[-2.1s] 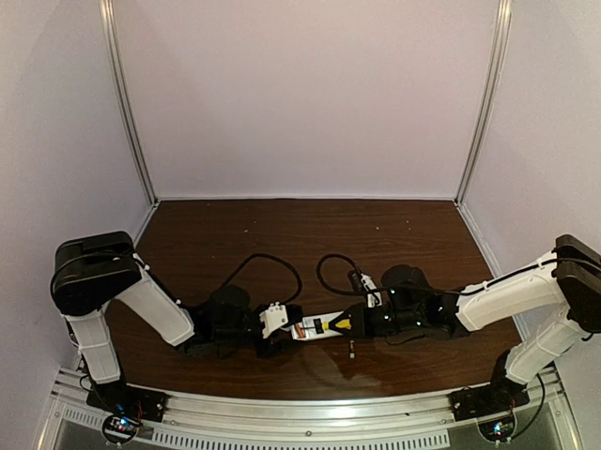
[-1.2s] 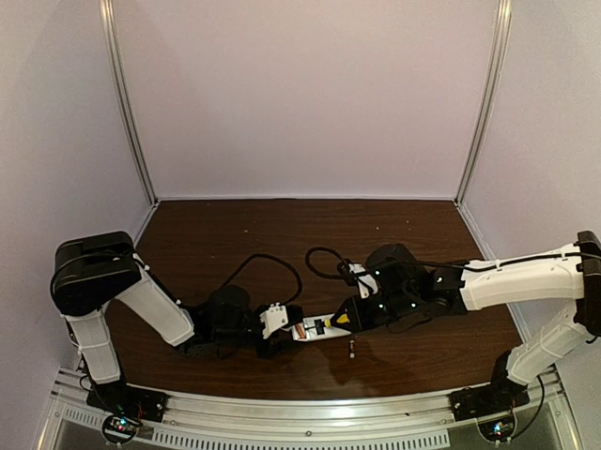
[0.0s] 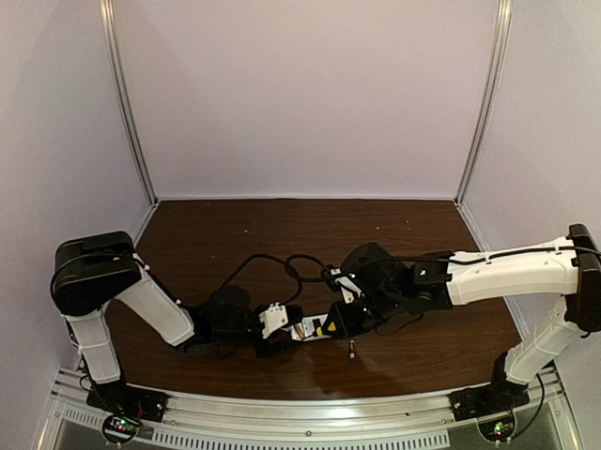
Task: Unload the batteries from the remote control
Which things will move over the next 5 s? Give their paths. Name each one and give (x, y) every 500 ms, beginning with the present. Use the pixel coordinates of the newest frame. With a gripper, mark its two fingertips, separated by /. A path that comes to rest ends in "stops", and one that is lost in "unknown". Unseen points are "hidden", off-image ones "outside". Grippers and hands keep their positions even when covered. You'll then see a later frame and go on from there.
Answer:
white remote control: (316, 327) (316, 326) (314, 325) (313, 325) (313, 325) (313, 324) (312, 322) (315, 321) (315, 321) (314, 320) (305, 312)
yellow-handled screwdriver: (325, 329) (325, 325) (323, 324) (318, 325) (311, 322) (308, 317) (308, 313) (312, 310) (320, 307) (317, 316) (311, 317)
orange battery: (299, 332) (300, 330) (298, 329) (295, 329) (294, 327) (295, 325) (299, 326) (301, 324) (300, 324) (299, 325) (293, 320)
left gripper: (301, 317)/(298, 342) (302, 316)/(298, 341) (301, 315)/(296, 340) (300, 315)/(295, 340) (300, 315)/(295, 340) (300, 314)/(295, 338) (300, 312)/(295, 337) (300, 311)/(297, 336) (300, 311)/(297, 336) (300, 311)/(297, 336) (296, 307)/(296, 329)
right gripper: (323, 334)/(322, 326) (324, 330)/(322, 322) (321, 329)/(320, 322) (316, 330)/(315, 322) (309, 326)/(307, 319) (305, 322)/(303, 314) (304, 318)/(303, 310) (309, 314)/(308, 307) (317, 312)/(316, 304) (314, 320)/(312, 313) (308, 322)/(307, 315)

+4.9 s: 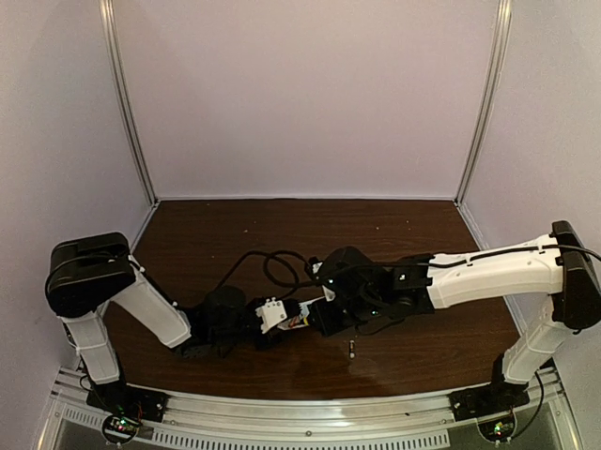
white remote control: (307, 314) (297, 303) (297, 303) (297, 303) (298, 303) (300, 304) (307, 299) (301, 277) (263, 259) (225, 264) (216, 275)
yellow-handled screwdriver: (313, 319) (304, 311) (306, 307) (304, 307) (304, 306) (307, 303) (323, 294) (359, 273) (381, 263) (372, 265) (354, 268)
orange battery: (294, 322) (287, 314) (287, 314) (287, 314) (284, 319) (258, 342) (246, 355) (239, 363) (232, 371) (227, 380) (222, 386)
left gripper: (299, 308)/(297, 331) (286, 301)/(295, 322) (285, 301)/(295, 322) (286, 301)/(295, 322) (286, 302)/(296, 322) (288, 303)/(297, 322) (291, 298)/(300, 317) (289, 274)/(300, 289) (254, 252)/(266, 274) (215, 257)/(231, 274) (205, 267)/(223, 283)
right gripper: (310, 323)/(308, 316) (302, 316)/(301, 308) (303, 311)/(302, 304) (300, 311)/(300, 303) (301, 310)/(300, 302) (302, 309)/(302, 300) (319, 298)/(321, 289) (357, 278)/(361, 269) (378, 268)/(383, 260) (369, 269)/(376, 262) (349, 272)/(358, 266)

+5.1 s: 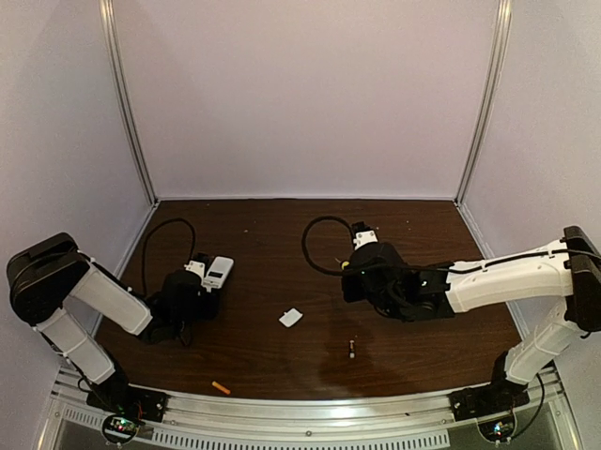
yellow-handled screwdriver: (349, 269) (333, 273) (327, 277) (322, 282) (323, 287) (325, 291) stops
left gripper: (205, 269)/(223, 285) (202, 273)/(222, 288) (198, 274)/(223, 291) (195, 276)/(223, 293) (194, 275)/(224, 293) (193, 274)/(225, 292) (192, 273)/(225, 291) (190, 271)/(224, 288) (189, 269)/(223, 285) (171, 251)/(203, 267) (153, 233)/(182, 248)
right gripper: (345, 273)/(354, 267) (328, 277)/(337, 271) (322, 281)/(332, 275) (316, 285)/(326, 280) (317, 290)/(329, 285) (318, 293)/(331, 289) (320, 294)/(336, 290) (324, 278)/(347, 274) (329, 262)/(358, 258) (362, 248)/(391, 243) (395, 234)/(424, 229)

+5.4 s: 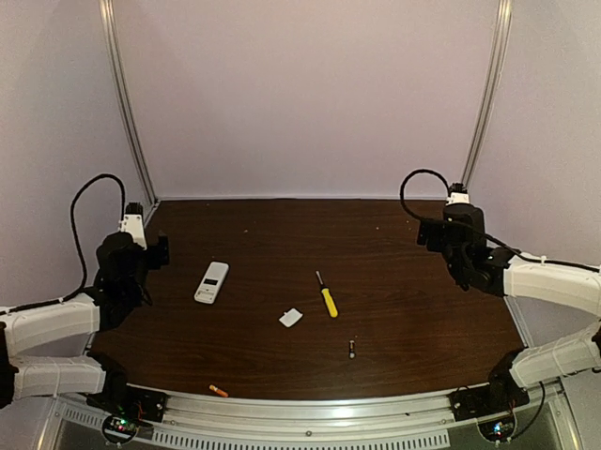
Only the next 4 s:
left gripper: (139, 220)/(166, 234) (133, 227)/(160, 241) (137, 235)/(162, 248) (141, 238)/(166, 248) (142, 235)/(167, 244) stops
right gripper: (420, 223)/(448, 218) (437, 234)/(464, 230) (443, 241)/(468, 239) stops

